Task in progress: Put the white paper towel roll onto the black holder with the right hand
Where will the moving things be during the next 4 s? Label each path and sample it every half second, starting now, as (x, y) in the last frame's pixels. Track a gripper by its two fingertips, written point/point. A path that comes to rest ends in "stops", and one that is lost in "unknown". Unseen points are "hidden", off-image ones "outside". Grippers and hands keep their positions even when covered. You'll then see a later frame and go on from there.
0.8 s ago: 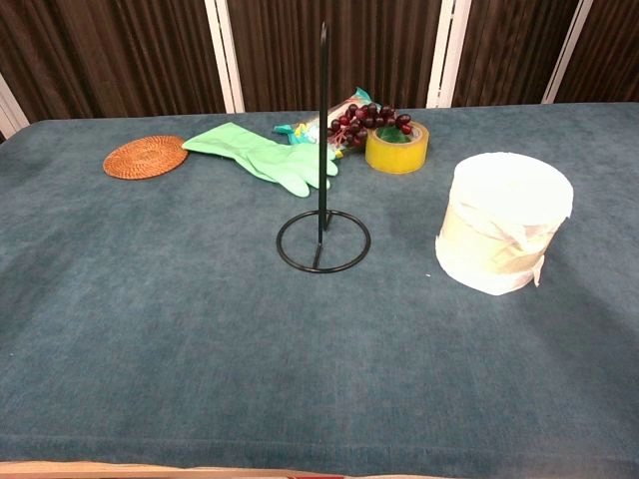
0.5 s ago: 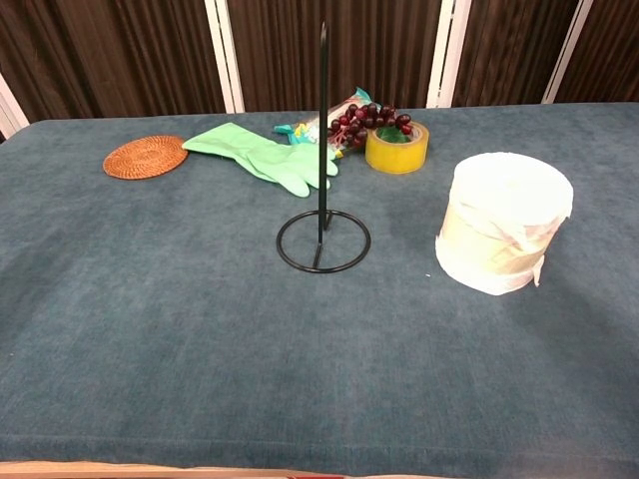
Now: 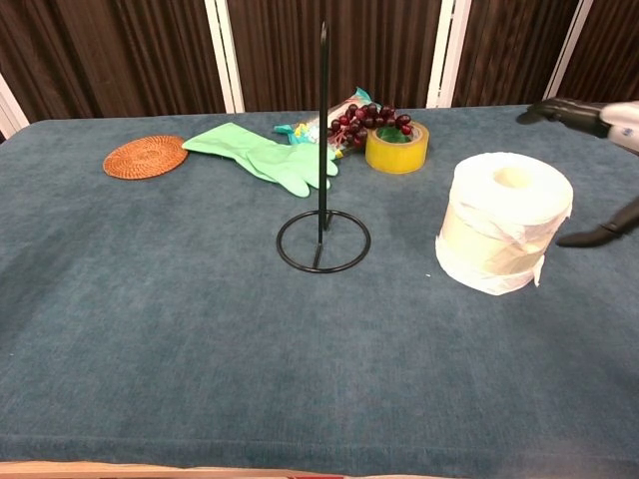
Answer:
white paper towel roll: (502, 222) (498, 221) (498, 201) (494, 93) (433, 6) (366, 1) (343, 25) (333, 100) (316, 205)
right gripper: (557, 242)/(517, 120) (527, 237)/(500, 141) (511, 215)/(493, 135) (521, 93)/(499, 53) outside outside outside (403, 52)/(399, 0) (483, 93)/(479, 0)

